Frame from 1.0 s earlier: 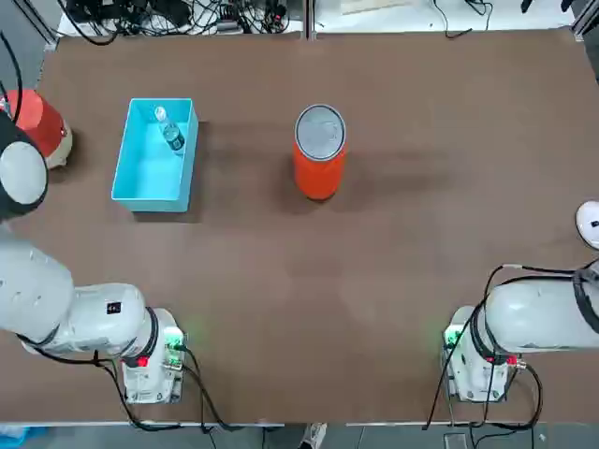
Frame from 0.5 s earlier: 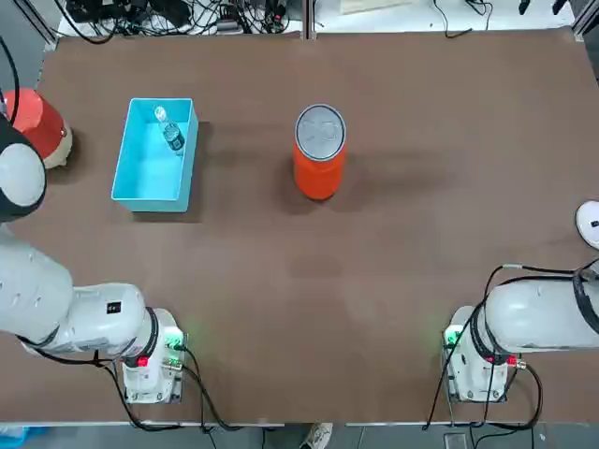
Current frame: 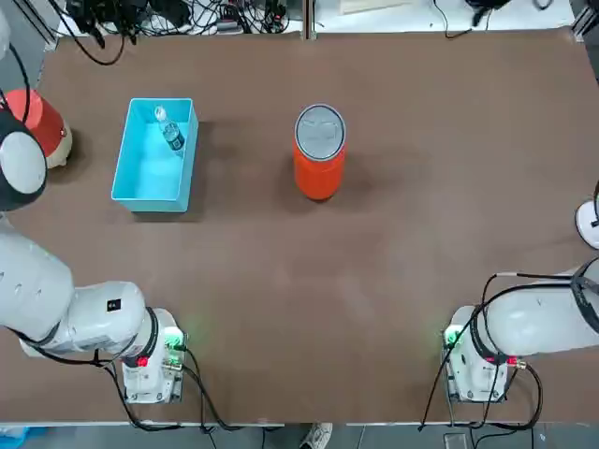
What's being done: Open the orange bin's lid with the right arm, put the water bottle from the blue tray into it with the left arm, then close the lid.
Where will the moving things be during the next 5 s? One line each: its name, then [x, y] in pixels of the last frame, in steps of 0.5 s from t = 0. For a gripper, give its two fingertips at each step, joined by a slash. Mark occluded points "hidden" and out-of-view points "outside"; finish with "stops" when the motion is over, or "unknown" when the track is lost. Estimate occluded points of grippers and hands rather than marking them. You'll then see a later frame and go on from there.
clear water bottle: [170, 132] [170, 132] [170, 132] [170, 132] [169, 129] [160, 117] [153, 91] [180, 70] [220, 71] [273, 77] [301, 92]
left gripper: [103, 47]/[135, 43] [139, 86]/[167, 81] [150, 107]/[175, 102] [154, 120]/[177, 115] [158, 119]/[170, 115] [149, 104]/[161, 100] [140, 76]/[153, 72] [166, 53]/[180, 49] [207, 55]/[221, 50] [261, 62]/[275, 57] [291, 78]/[303, 72]
right gripper: [474, 26]/[478, 24] [392, 53]/[396, 52] [334, 94]/[338, 93] [314, 112]/[317, 111] [308, 121]/[312, 120] [306, 125]/[309, 124] [305, 125]/[309, 124] [309, 115]/[313, 114] [341, 86]/[345, 85] [408, 48]/[412, 47] [446, 36]/[450, 35]

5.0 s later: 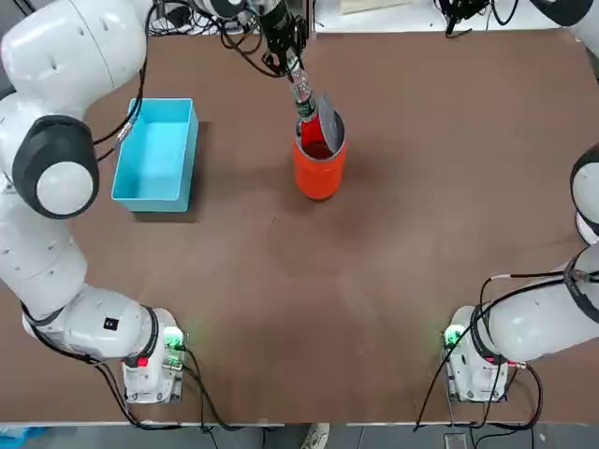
clear water bottle: [301, 92] [306, 107] [313, 131] hidden hidden hidden hidden hidden hidden hidden hidden
left gripper: [291, 78]/[303, 72] [297, 95]/[309, 85] [269, 79]/[289, 58] [205, 41]/[226, 14] outside outside outside outside outside outside outside
right gripper: [446, 36]/[450, 35] [443, 38]/[446, 37] [438, 38]/[442, 37] [411, 51]/[415, 50] [352, 100]/[356, 99] [326, 125]/[329, 124] [317, 131]/[321, 131] [308, 138]/[312, 137] [311, 122]/[314, 121] [390, 73]/[394, 72] [469, 25]/[474, 24]

